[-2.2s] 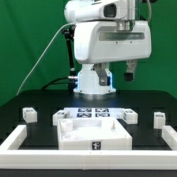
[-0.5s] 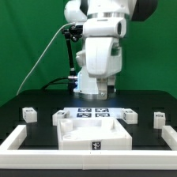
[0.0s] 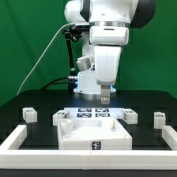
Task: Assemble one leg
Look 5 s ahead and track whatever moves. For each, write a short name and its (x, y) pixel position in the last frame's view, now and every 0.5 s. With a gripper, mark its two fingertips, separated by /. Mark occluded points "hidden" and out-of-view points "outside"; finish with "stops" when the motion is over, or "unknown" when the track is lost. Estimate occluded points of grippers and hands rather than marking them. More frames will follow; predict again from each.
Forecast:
white square tabletop: (93, 134) (93, 134) (93, 134) (93, 134) (93, 135) (93, 135) (93, 135) (109, 137) (128, 138) (132, 139) (137, 140)
gripper: (105, 103)/(106, 97) (99, 109)/(95, 102) (95, 113)/(90, 105) (87, 120)/(83, 111) (83, 129)/(80, 119) (82, 125)/(81, 123) (81, 124)/(81, 123) (90, 125)/(90, 124) (114, 127)/(114, 126) (124, 128)/(124, 127) (124, 130)/(123, 126)

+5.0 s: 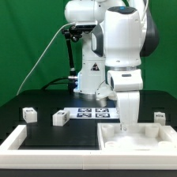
gripper: (124, 130)/(123, 126) (126, 133)/(122, 123) (128, 124)/(125, 116) (131, 114)/(130, 107) (127, 114)/(140, 109) (138, 114)/(160, 110) (145, 112)/(169, 112) (146, 111)/(170, 111) (145, 107)/(169, 107) (146, 110)/(170, 110) (149, 118)/(173, 118)

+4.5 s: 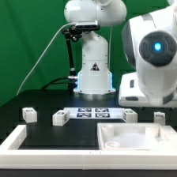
white table leg with tags: (160, 120) (160, 120) (160, 120) (160, 120) (160, 120) (157, 97) (157, 95) (158, 95) (161, 99) (164, 105) (167, 111)
gripper: (146, 110)/(170, 110) (149, 118)/(173, 118) (151, 119)/(172, 119) (156, 119)/(167, 119) (156, 118)/(167, 119) (152, 95)/(163, 95) (149, 102)/(161, 101) (155, 90)/(167, 88) (154, 94)/(166, 93) (151, 94)/(163, 92) (157, 105)/(169, 103)

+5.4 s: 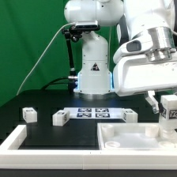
white table leg with tags: (169, 116) (168, 124) (167, 128) stops
gripper: (162, 111)/(175, 109) (159, 121)/(172, 119) (159, 125)/(172, 123) (153, 126)/outside (151, 126)/outside (155, 106)/outside (156, 113)/outside (157, 118)/outside (153, 121)/outside (159, 123)/outside (164, 123)/outside

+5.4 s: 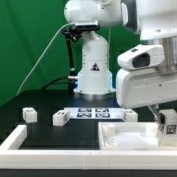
gripper: (164, 123)/outside (160, 122)/(175, 121) (160, 120)/(173, 123) (166, 119)/(175, 123) (161, 118)/outside (153, 123)/outside (152, 126)/outside (159, 127)/(175, 125) (160, 126)/(175, 126) (162, 126)/(175, 128) (163, 125)/(171, 129)

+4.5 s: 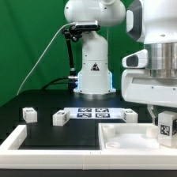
gripper: (162, 126)/(175, 128) (163, 125)/(171, 129) (164, 124)/(174, 131) (157, 124)/outside (155, 125)/outside (158, 127)/outside (163, 127)/outside (161, 126)/(175, 127) (162, 125)/(172, 128) (164, 125)/(169, 128) (156, 122)/(175, 128)

